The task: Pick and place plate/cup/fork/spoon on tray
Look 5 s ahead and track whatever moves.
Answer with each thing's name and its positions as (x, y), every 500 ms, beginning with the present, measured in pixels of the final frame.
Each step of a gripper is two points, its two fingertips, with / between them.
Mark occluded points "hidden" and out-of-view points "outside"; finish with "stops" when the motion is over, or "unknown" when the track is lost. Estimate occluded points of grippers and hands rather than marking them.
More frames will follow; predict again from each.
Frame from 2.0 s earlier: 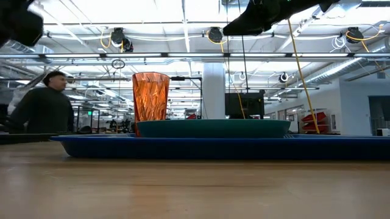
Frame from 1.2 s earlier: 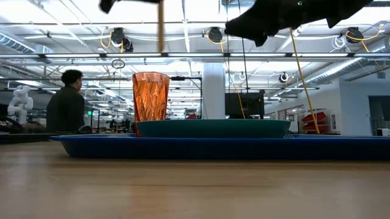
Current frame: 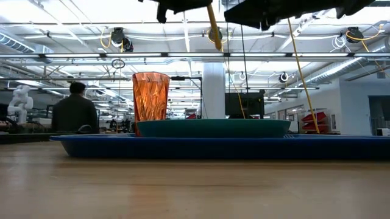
metal spoon with wooden handle: (209, 5) (219, 3) (207, 6) (208, 4) (212, 2) (211, 1) (207, 2) (205, 2) stops
robot's left gripper: (209, 2)/(210, 0) outside outside outside outside outside outside outside stops
robot's right gripper: (225, 16)/(226, 19) (224, 15)/(224, 20) (233, 9)/(233, 14) (227, 32)/(228, 33) (222, 15)/(225, 22) (210, 29)/(216, 33) (213, 36)/(221, 37) (209, 41)/(217, 39) (209, 37)/(215, 35) stops

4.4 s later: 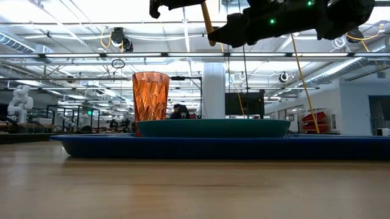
metal spoon with wooden handle: (203, 3) (203, 4) (203, 4) (207, 5) (215, 7) (223, 9) (232, 23) (246, 48) (273, 80) (288, 84) (293, 92)
robot's left gripper: outside outside outside outside (202, 2)/outside outside outside (198, 6)/(202, 7) (190, 27)/(194, 29) (187, 29)/(191, 30) (188, 31)/(192, 32)
robot's right gripper: (210, 38)/(215, 36) (209, 37)/(214, 36) (212, 39)/(212, 39) (212, 40)/(212, 39) (212, 40)/(212, 40) (221, 31)/(221, 31) (246, 38)/(246, 38) (258, 52)/(258, 53) (281, 72)/(281, 73) (299, 76)/(299, 77) (304, 79)/(304, 80)

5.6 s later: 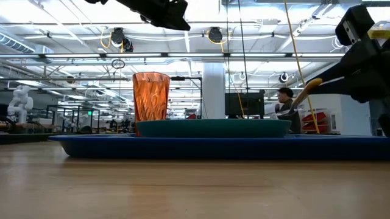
metal spoon with wooden handle: (300, 99) (305, 96) (300, 86) (316, 92) (325, 106) (333, 120) (336, 132) (331, 135) (324, 135) (317, 130) (321, 129)
robot's left gripper: (185, 27)/(189, 28) (185, 28)/(189, 28) (185, 28)/(189, 29) (185, 29)/(188, 30) (185, 30)/(188, 30) (185, 34)/(189, 34) (182, 44)/(186, 45) stops
robot's right gripper: (311, 92)/(311, 93) (318, 92)/(318, 93) (315, 73)/(315, 74) (334, 83)/(334, 84) (370, 107)/(370, 108) (370, 123)/(371, 124) (358, 133)/(359, 133) (345, 139)/(347, 140) (345, 139)/(346, 140) (330, 136)/(331, 137) (338, 126)/(339, 126)

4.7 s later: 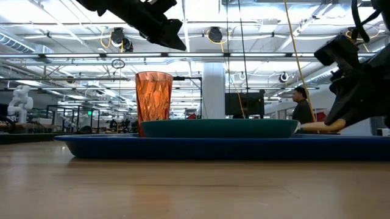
metal spoon with wooden handle: (315, 127) (324, 130) (327, 134) (325, 136) (324, 135) (324, 135) (327, 138) (331, 141) stops
robot's right gripper: (327, 125)/(329, 126) (345, 130)/(346, 131) (346, 141)/(347, 141) (342, 139)/(343, 139) (339, 139)/(340, 139) (339, 137)/(341, 138) (337, 135)/(349, 144) (347, 131)/(361, 142) (339, 101)/(349, 114) (330, 110)/(333, 119) (313, 105)/(312, 108)

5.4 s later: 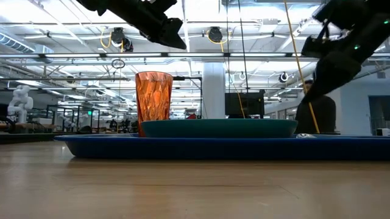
robot's right gripper: (303, 101)/(303, 101) (295, 114)/(294, 114) (306, 121)/(304, 121) (308, 134)/(305, 133) (306, 133)/(304, 133) (305, 133)/(303, 133) (300, 132)/(298, 132) (302, 133)/(300, 133) (306, 134)/(304, 133) (304, 136)/(302, 135) (303, 141)/(301, 140)

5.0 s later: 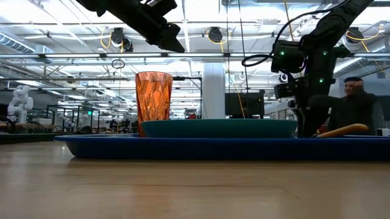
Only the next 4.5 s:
robot's right gripper: (303, 141)/(301, 140) (300, 140)/(298, 138) (301, 136)/(299, 135) (293, 133)/(291, 133) (283, 129)/(282, 128) (280, 139)/(278, 137) (277, 139)/(276, 137) (274, 137)/(273, 136) (274, 120)/(273, 119) (298, 107)/(295, 108)

